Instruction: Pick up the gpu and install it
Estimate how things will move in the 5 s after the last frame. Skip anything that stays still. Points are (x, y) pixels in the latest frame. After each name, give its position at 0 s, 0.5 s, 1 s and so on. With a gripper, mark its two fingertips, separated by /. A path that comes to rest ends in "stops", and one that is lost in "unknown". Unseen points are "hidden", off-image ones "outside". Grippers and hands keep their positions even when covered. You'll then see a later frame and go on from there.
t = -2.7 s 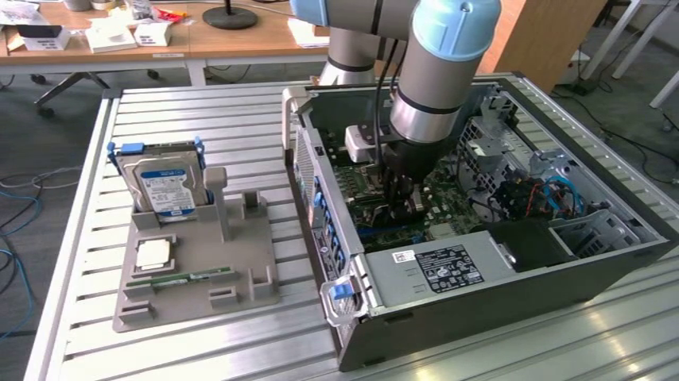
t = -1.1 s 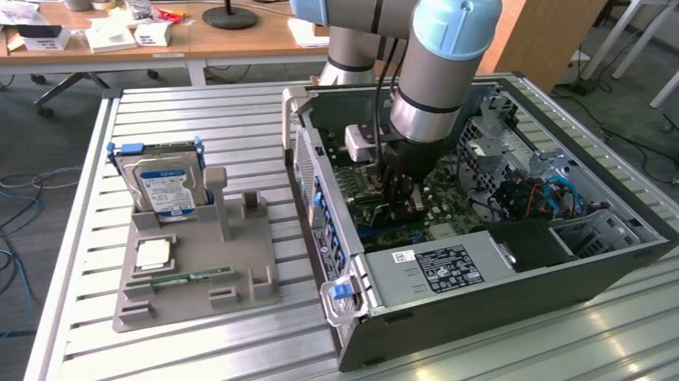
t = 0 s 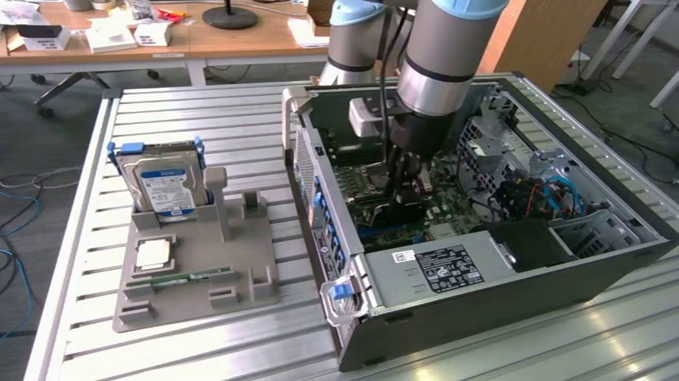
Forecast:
gripper: (391, 197)/(396, 209) (393, 188)/(399, 200) (396, 180)/(402, 192) (398, 174)/(404, 185) (399, 171)/(405, 182) (399, 170)/(405, 182) (399, 170)/(405, 182) (400, 173)/(404, 180) (402, 176)/(402, 177) (401, 176)/(401, 177) (395, 175)/(395, 175)

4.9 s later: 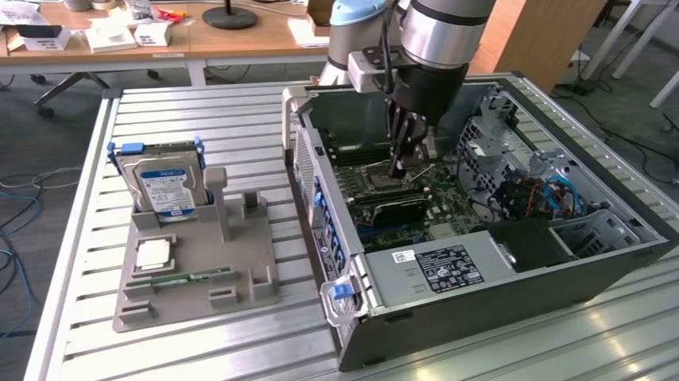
gripper: (396, 176)/(396, 176) (394, 175)/(394, 176) (393, 179)/(393, 179) (393, 179)/(393, 179) (392, 182)/(392, 182) (391, 186)/(391, 186) (391, 187)/(391, 187) (390, 190)/(390, 190) stops

